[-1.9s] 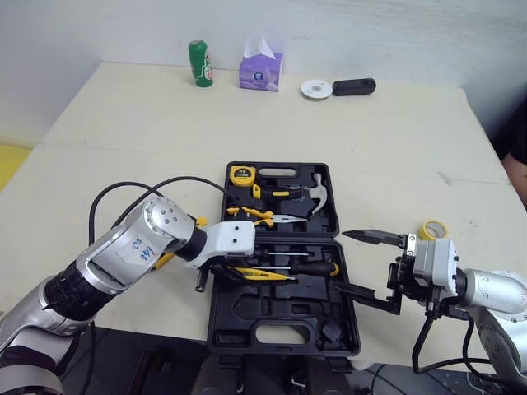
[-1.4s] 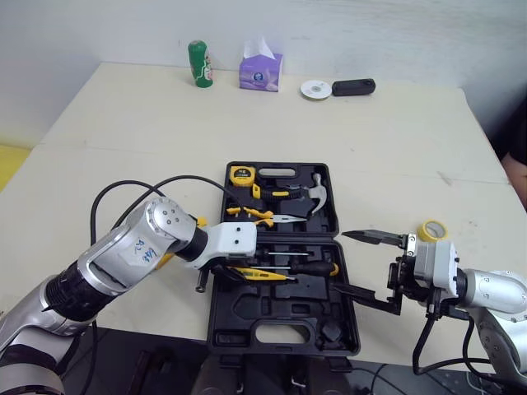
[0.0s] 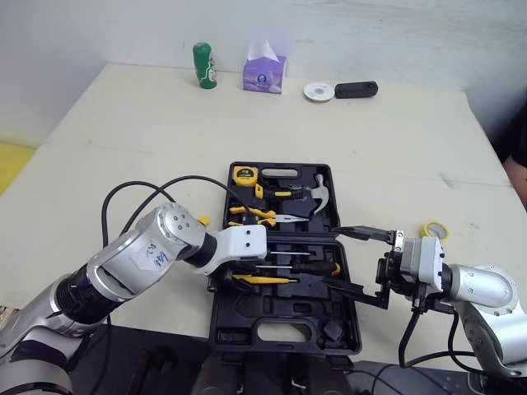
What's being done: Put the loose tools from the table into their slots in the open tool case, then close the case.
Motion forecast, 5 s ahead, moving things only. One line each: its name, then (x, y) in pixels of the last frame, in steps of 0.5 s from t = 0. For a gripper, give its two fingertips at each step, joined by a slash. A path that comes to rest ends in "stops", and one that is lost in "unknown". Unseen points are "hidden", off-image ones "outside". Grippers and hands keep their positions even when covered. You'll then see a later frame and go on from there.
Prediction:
left gripper: (253, 286)/(259, 271) (258, 284)/(262, 272) (263, 281)/(265, 273) (266, 279)/(268, 274) (262, 279)/(264, 274) (263, 276)/(265, 272) (239, 255)/(239, 245) (135, 222)/(110, 201) outside outside (94, 240)/(60, 223)
right gripper: (320, 280)/(330, 230) (326, 280)/(336, 230) (331, 280)/(341, 230) (336, 281)/(346, 232) (336, 281)/(346, 231) (336, 279)/(346, 230) (379, 269)/(397, 224) (490, 266)/(503, 225) outside outside (433, 242)/(471, 210)

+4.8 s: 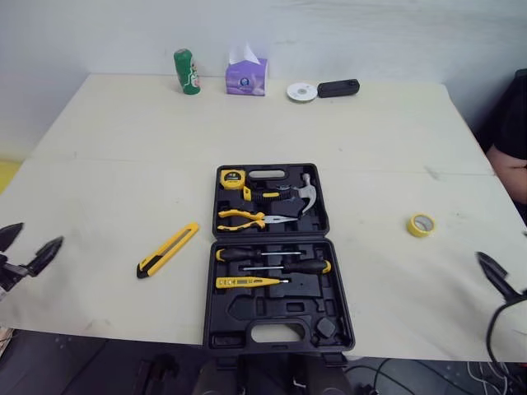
yellow utility knife: (171, 249) (171, 249) (171, 249) (172, 246) (173, 244) (194, 225) (250, 251) (287, 293) (292, 305) (290, 306) (283, 306)
yellow tape roll: (424, 228) (424, 228) (424, 228) (430, 231) (434, 233) stops
left gripper: (63, 237)/(24, 223) (140, 245)/(114, 223) (179, 254)/(156, 231) (183, 250)/(168, 235) (181, 247)/(170, 236) (201, 234)/(194, 217) (253, 263)/(250, 242) (286, 304)/(282, 283) (291, 315)/(285, 295) (291, 318)/(286, 295) (296, 321)/(297, 285)
right gripper: (477, 252)/(523, 226) (367, 226)/(393, 186) (334, 254)/(347, 205) (329, 262)/(341, 210) (330, 260)/(344, 208) (341, 258)/(355, 208) (364, 271)/(379, 222) (376, 307)/(388, 254) (376, 320)/(386, 265) (374, 314)/(385, 259) (371, 310)/(381, 257)

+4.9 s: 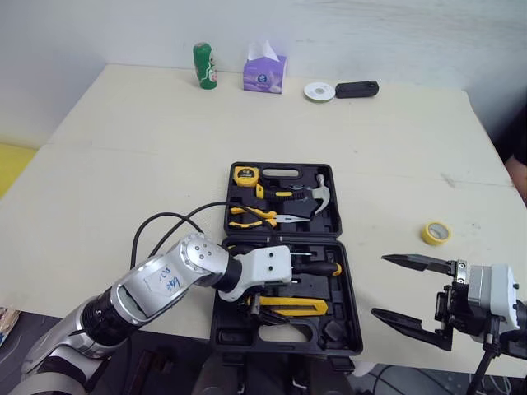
left gripper: (291, 322)/(290, 288) (313, 319)/(324, 272) (306, 315)/(314, 284) (298, 312)/(303, 295) (292, 309)/(294, 304) (278, 294)/(281, 287) (179, 222)/(157, 194) (126, 218)/(93, 203) (163, 206)/(134, 186) (220, 200)/(201, 170) (250, 216)/(239, 179)
right gripper: (371, 310)/(381, 257) (371, 308)/(382, 257) (373, 305)/(386, 255) (375, 302)/(391, 254) (377, 298)/(394, 251) (387, 284)/(408, 243) (489, 281)/(525, 251) outside outside (495, 222)/(513, 195) (468, 228)/(479, 198)

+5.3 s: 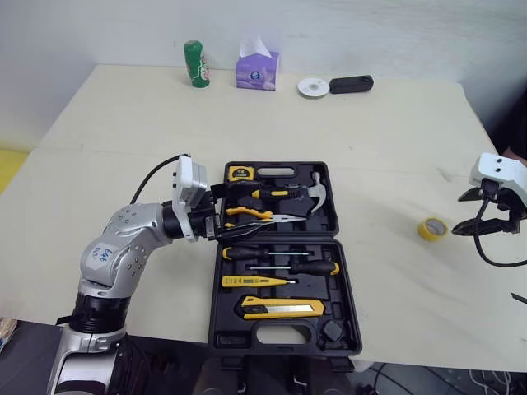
yellow tape roll: (431, 229) (431, 229) (431, 229) (430, 228) (428, 228) (415, 227) (399, 225) (352, 300) (338, 327) stops
left gripper: (268, 225)/(262, 185) (275, 228)/(268, 190) (278, 229)/(270, 192) (278, 230)/(270, 193) (279, 231)/(270, 193) (274, 247)/(269, 205) (268, 266)/(268, 219) (267, 289)/(271, 238) (267, 304)/(272, 252) (266, 308)/(270, 255) (263, 309)/(267, 255)
right gripper: (451, 232)/(458, 200) (439, 244)/(441, 211) (432, 250)/(432, 218) (429, 250)/(430, 223) (425, 250)/(427, 227) (413, 246)/(416, 228) (400, 240)/(402, 228) (360, 318)/(358, 304) (347, 345)/(342, 330) (342, 349)/(336, 330) (338, 352)/(333, 328)

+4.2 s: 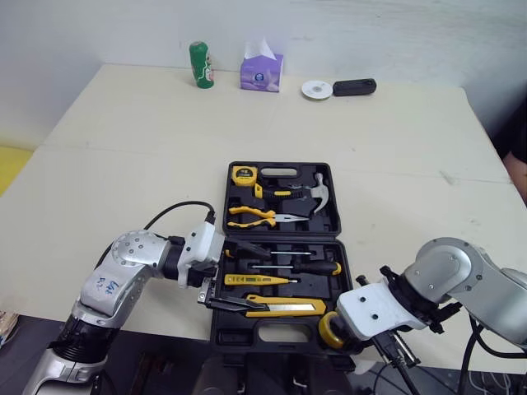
left gripper: (268, 308)/(272, 255) (265, 309)/(269, 255) (262, 309)/(266, 255) (252, 307)/(256, 255) (244, 303)/(247, 253) (238, 305)/(240, 258) (235, 303)/(237, 257) (232, 286)/(234, 251) (228, 267)/(230, 244) (225, 247)/(226, 237) (226, 235)/(228, 228)
right gripper: (344, 347)/(338, 331) (340, 350)/(335, 329) (337, 353)/(332, 328) (354, 343)/(344, 315) (340, 343)/(336, 330) (321, 342)/(320, 335) (316, 337)/(316, 331) (322, 311)/(321, 305) (329, 281)/(328, 275) (337, 251)/(335, 244) (339, 244)/(338, 237)

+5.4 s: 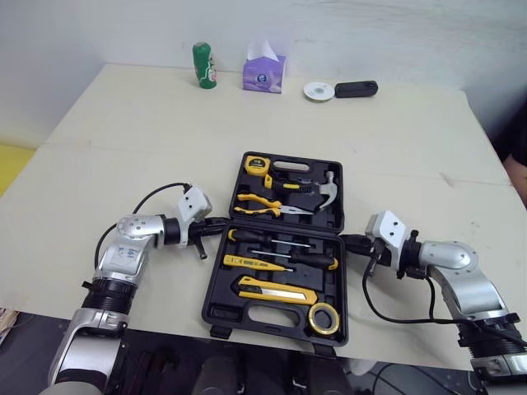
yellow voltage tester pen: (256, 264) (256, 264) (256, 264) (255, 264) (254, 264) (253, 264) (249, 264) (253, 261) (259, 241) (263, 215) hidden
yellow utility knife: (274, 291) (274, 291) (274, 291) (274, 291) (273, 291) (272, 292) (266, 293) (270, 289) (276, 267) (281, 239) hidden
yellow tape roll: (324, 319) (324, 319) (324, 319) (324, 319) (324, 319) (322, 320) (314, 323) (319, 320) (324, 295) (325, 262) hidden
black plastic tool case: (281, 250) (281, 250) (281, 250) (280, 250) (280, 250) (278, 249) (274, 249) (279, 245) (288, 214) (289, 180) (271, 203)
left gripper: (229, 226)/(231, 220) (229, 201)/(231, 196) (230, 182)/(231, 179) (234, 189)/(235, 185) (238, 196)/(238, 191) (240, 201)/(240, 196) (238, 201)/(239, 196) (244, 198)/(244, 193) (247, 178)/(246, 171) (238, 156)/(230, 147) (218, 174)/(199, 157)
right gripper: (340, 243)/(338, 236) (344, 225)/(343, 221) (346, 211)/(346, 208) (338, 211)/(338, 208) (331, 211)/(331, 207) (325, 211)/(325, 206) (327, 209)/(327, 204) (333, 206)/(333, 200) (343, 186)/(344, 179) (350, 172)/(355, 160) (346, 202)/(358, 185)

